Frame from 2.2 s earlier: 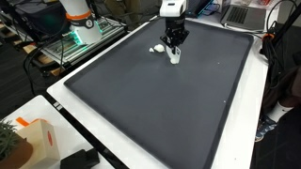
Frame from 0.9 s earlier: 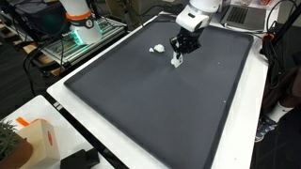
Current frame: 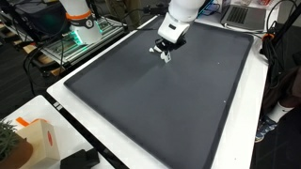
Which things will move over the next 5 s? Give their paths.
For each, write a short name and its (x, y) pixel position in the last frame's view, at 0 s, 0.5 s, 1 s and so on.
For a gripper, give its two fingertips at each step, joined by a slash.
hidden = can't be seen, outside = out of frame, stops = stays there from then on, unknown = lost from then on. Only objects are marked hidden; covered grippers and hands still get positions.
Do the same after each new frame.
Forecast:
white dough piece: (163, 56) (172, 51) (176, 47) (181, 44) (187, 49) (185, 54) (184, 58) stops
white plastic dough scraper: (166, 55) (175, 47) (179, 42) (183, 39) (188, 42) (188, 41) (187, 38) (185, 31) (182, 25) (176, 30) (171, 34)
gripper: (165, 54)/(166, 54) (174, 48)/(175, 47) (177, 37)/(178, 37) (183, 35)/(183, 35) (188, 44)/(189, 43) (186, 55)/(186, 54) (189, 40)/(190, 40) (188, 31)/(188, 30) (186, 27)/(186, 26) (174, 36)/(175, 35) (172, 34)/(173, 33)

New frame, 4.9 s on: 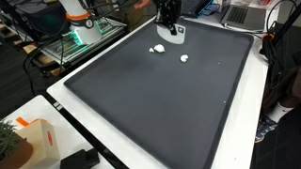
gripper: (174, 35)/(175, 34) (159, 26)/(162, 22) (163, 29)/(175, 15) (150, 30)/(164, 14) (132, 12)/outside (134, 6)/outside outside outside (146, 6)/outside (138, 12)/(146, 3) (142, 16)/(152, 7)

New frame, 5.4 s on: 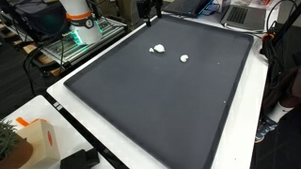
gripper: (150, 26)/(160, 18) (152, 35)/(161, 27) (154, 34)/(163, 27) (160, 32)/(169, 23) (162, 30)/(172, 21) (164, 28)/(174, 19) (170, 26)/(180, 16) (174, 30)/(181, 21) (179, 27)/(186, 18) (179, 28)/(187, 19) (182, 31)/(192, 22)

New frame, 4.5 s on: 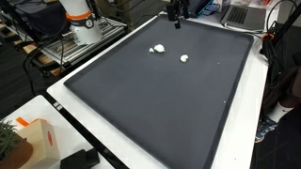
gripper: (179, 28)/(187, 19) (183, 31)/(192, 22) (185, 37)/(194, 28) (179, 36)/(188, 27) (172, 26)/(181, 18) (170, 17)/(179, 9) (172, 15)/(181, 7) (173, 3)/outside outside outside outside

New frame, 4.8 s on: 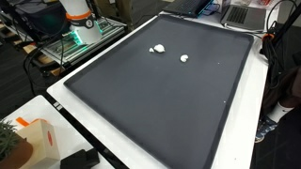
gripper: outside outside outside outside outside outside (209, 2)/outside (197, 3)/outside (196, 1)/outside (192, 22)/(202, 14) (187, 41)/(200, 31)

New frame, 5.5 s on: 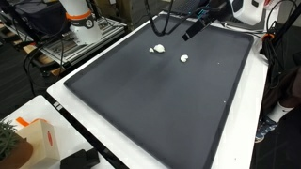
gripper: (184, 39)/(197, 30) (180, 38)/(192, 29) (178, 42)/(190, 33) (175, 46)/(188, 36) (176, 44)/(188, 35) (181, 38)/(192, 29) (184, 34)/(193, 25) (184, 34)/(193, 26) (182, 37)/(190, 30) (182, 41)/(189, 34) (181, 45)/(188, 38)

